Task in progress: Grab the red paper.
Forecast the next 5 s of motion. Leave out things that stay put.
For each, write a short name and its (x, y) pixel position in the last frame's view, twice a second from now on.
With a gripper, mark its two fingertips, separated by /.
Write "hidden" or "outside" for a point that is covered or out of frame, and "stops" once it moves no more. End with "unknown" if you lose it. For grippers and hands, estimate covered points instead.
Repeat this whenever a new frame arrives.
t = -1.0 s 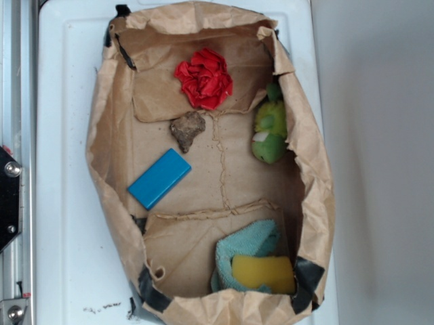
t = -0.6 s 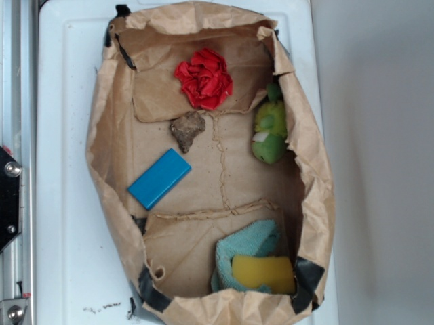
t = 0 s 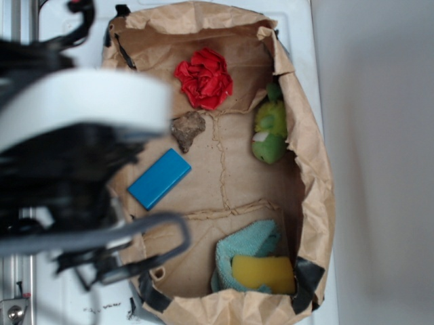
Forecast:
robot's right gripper: (102, 117)/(125, 211) (153, 114)/(206, 174) (155, 91)/(214, 132) (156, 90)/(216, 130) (167, 91)/(226, 126) (186, 91)/(242, 120) (198, 82)/(255, 108) (189, 76)/(246, 100) (186, 80)/(245, 102) stops

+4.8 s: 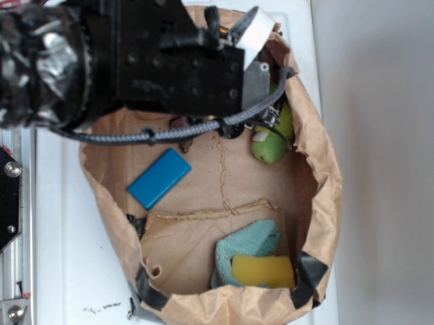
crumpled red paper: hidden hidden hidden hidden (206, 78) (211, 78) (214, 83) (201, 95) hidden hidden hidden
robot's right gripper: (189, 81)/(247, 104) (186, 83)/(243, 108) (183, 88)/(239, 114) (183, 89)/(239, 115) (197, 93)/(250, 117) (212, 98)/(261, 118) (222, 102)/(249, 116) (203, 115)/(224, 133) (212, 154)/(231, 182) (243, 168)/(253, 203) (222, 140)/(228, 174)

